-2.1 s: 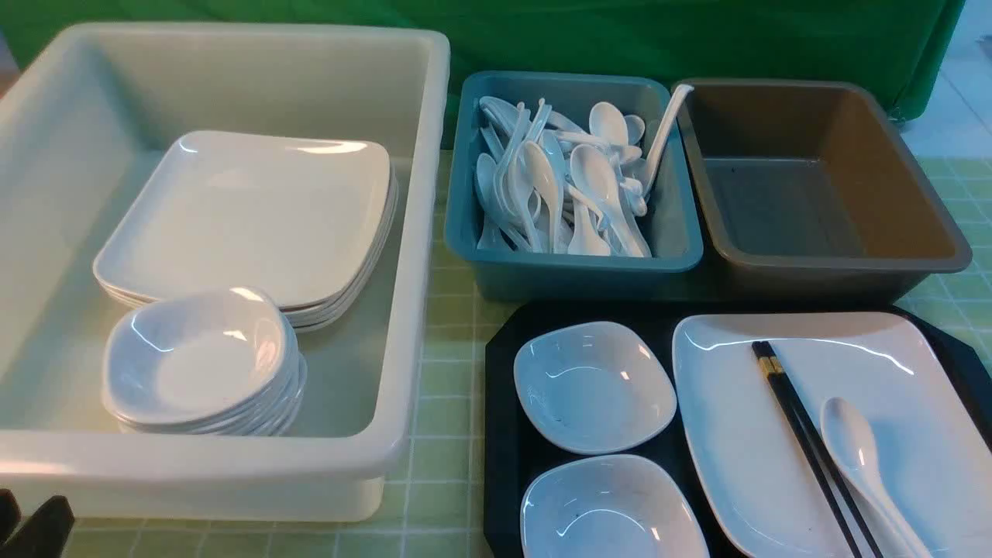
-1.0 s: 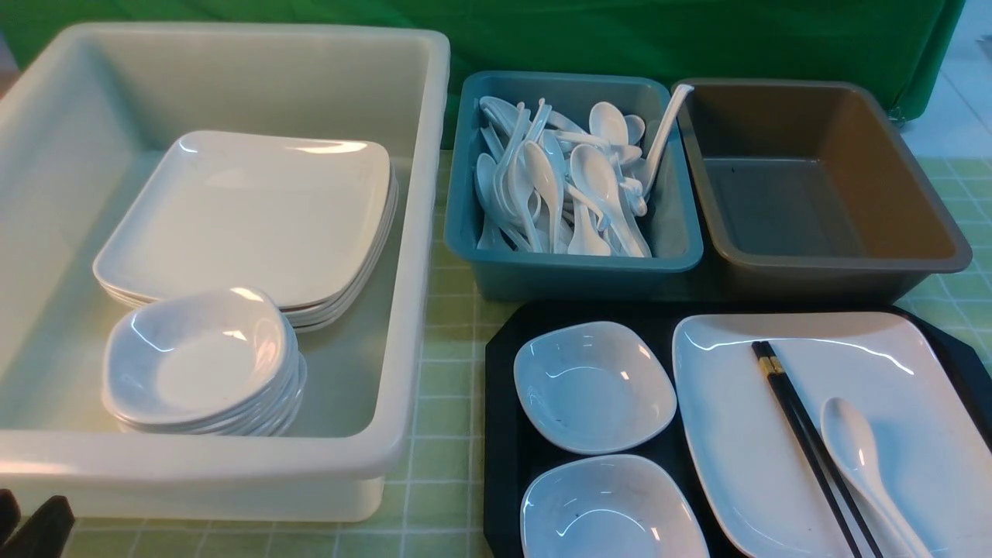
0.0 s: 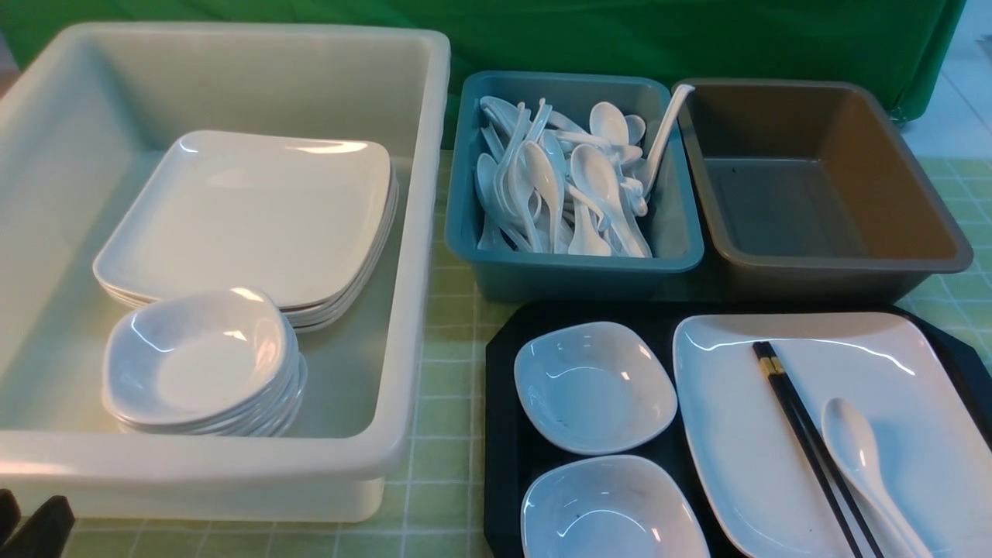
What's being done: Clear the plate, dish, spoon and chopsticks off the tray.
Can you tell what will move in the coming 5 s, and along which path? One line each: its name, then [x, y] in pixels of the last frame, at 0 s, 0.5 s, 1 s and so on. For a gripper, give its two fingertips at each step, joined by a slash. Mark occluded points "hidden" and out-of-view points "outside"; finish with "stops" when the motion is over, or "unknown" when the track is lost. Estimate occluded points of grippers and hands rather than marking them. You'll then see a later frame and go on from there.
white soup spoon: [870, 471] [870, 471] [870, 471] [872, 471] [880, 472] [879, 472] [878, 471] [879, 471] [880, 468] [885, 459] [858, 306]
robot's right gripper: outside outside [917, 496]/[971, 497] [840, 497]/[888, 486] [846, 512]/[894, 500] [856, 521]/[890, 512] [862, 492]/[906, 480] [872, 489]/[912, 476] [868, 502]/[903, 490] [873, 516]/[897, 508] [887, 372]/[900, 368]

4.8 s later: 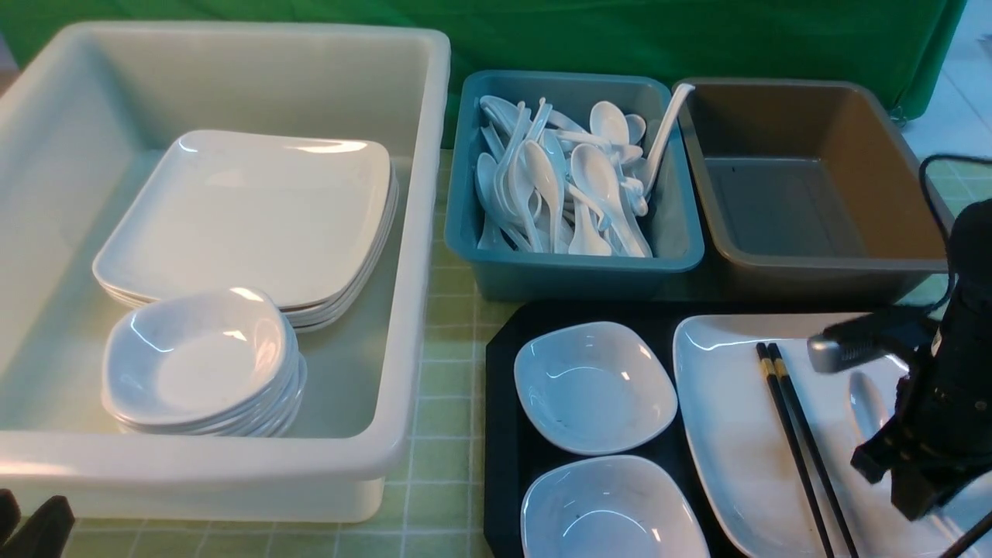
white soup spoon: [893, 446] [806, 96] [632, 106] [564, 171] stops
pair of black chopsticks: [804, 451] [804, 451] [804, 451] [804, 451] [804, 451] [804, 451] [810, 426] [839, 291] [873, 65] [759, 209] [759, 209]
robot's right gripper: [885, 497]/[897, 493] [789, 150]/[802, 148] [579, 94]/[591, 92] [609, 82]/[637, 75] [799, 58]/[801, 58] [760, 432]/[810, 425] [750, 453]/[790, 447] [798, 438]/[810, 435] [852, 33]/[864, 33] [762, 122]/[787, 125] [835, 78]/[839, 78]

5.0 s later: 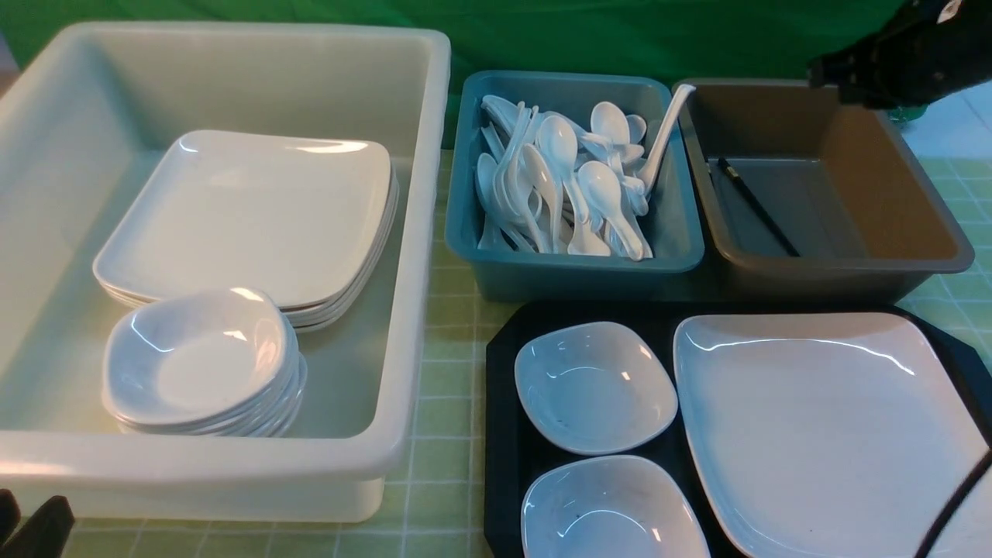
small white dish: [612, 524] [612, 524] [612, 524] [612, 524] [612, 524] [612, 524] [612, 524] [612, 524] [612, 524] [621, 534] [579, 382]
robot's left gripper: [21, 497]/[62, 500] [21, 497]/[62, 500] [21, 497]/[62, 500] [65, 480]/[63, 459] outside [208, 405]/[208, 405] [494, 556]/[506, 556] [567, 461]/[610, 482] [553, 455]/[582, 485] [557, 492]/[580, 516] [583, 426]/[585, 428]
robot's right gripper: [835, 78]/[839, 78] outside outside outside outside outside outside outside outside stops

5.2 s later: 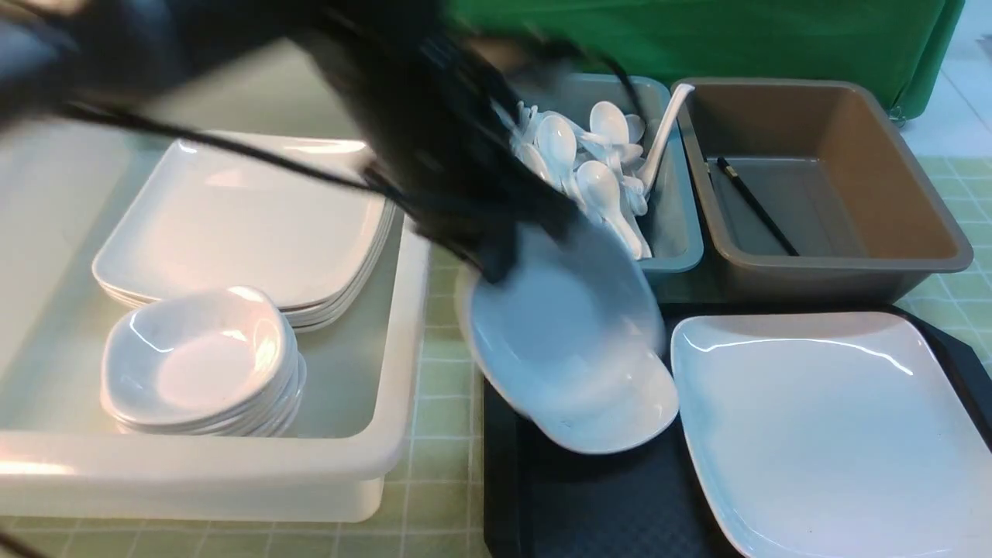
small white dish: [561, 318] [296, 222] [227, 304] [195, 344] stops
small white dish: [597, 387] [597, 387] [597, 387] [597, 387] [597, 387] [597, 387] [597, 387] [597, 387] [613, 385] [626, 383] [630, 383]
robot's left gripper: [525, 286]/[528, 287] [104, 238]/[106, 237] [136, 341]/[138, 339] [116, 379]/[157, 356] [92, 173]/[158, 133] [490, 321]/[491, 321] [555, 439]/[606, 443] [529, 407]/[588, 406] [550, 419]/[608, 413] [561, 398]/[618, 392] [550, 420]/[606, 414]

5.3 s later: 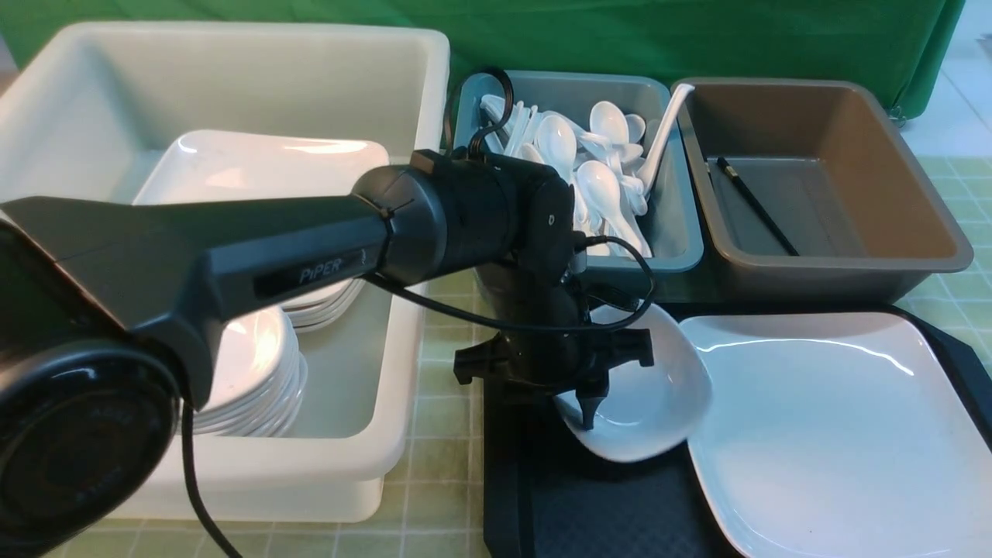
small white dish: [632, 383] [653, 411] [676, 431] [721, 440] [745, 449] [728, 452] [711, 450] [738, 456] [739, 434] [752, 425] [754, 425]
robot's left gripper: [562, 418]/[595, 415] [580, 419]/[587, 419] [624, 403]/[627, 403] [661, 439]/[664, 439] [672, 439]/[676, 439] [706, 402]/[710, 402] [697, 396]/[701, 396] [654, 455]/[658, 456] [669, 417]/[672, 417] [669, 395]/[685, 395] [640, 398]/[694, 383]

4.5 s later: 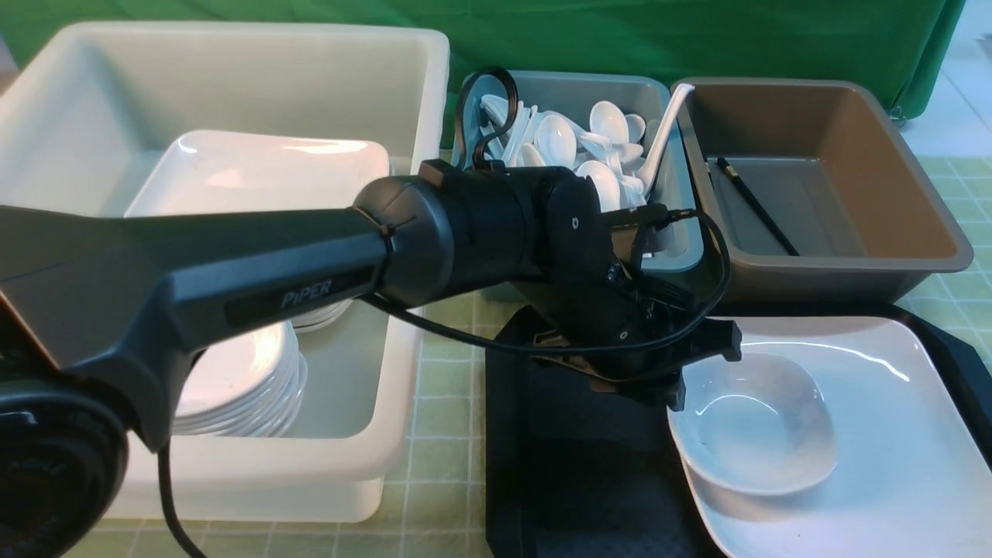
small white dish: [752, 425] [754, 425] [755, 425] [766, 425] [763, 376] [639, 334] [342, 321] [215, 329] [196, 338] stops
robot's left gripper: [669, 395]/[685, 395] [640, 398]/[694, 383] [665, 404]/[712, 388] [686, 417]/[722, 405] [703, 406]/[706, 405] [607, 189]/[610, 188] [161, 191]/[164, 189] [155, 312]/[158, 311] [109, 323]/[113, 322] [102, 322]/[115, 318] [75, 281]/[139, 261]

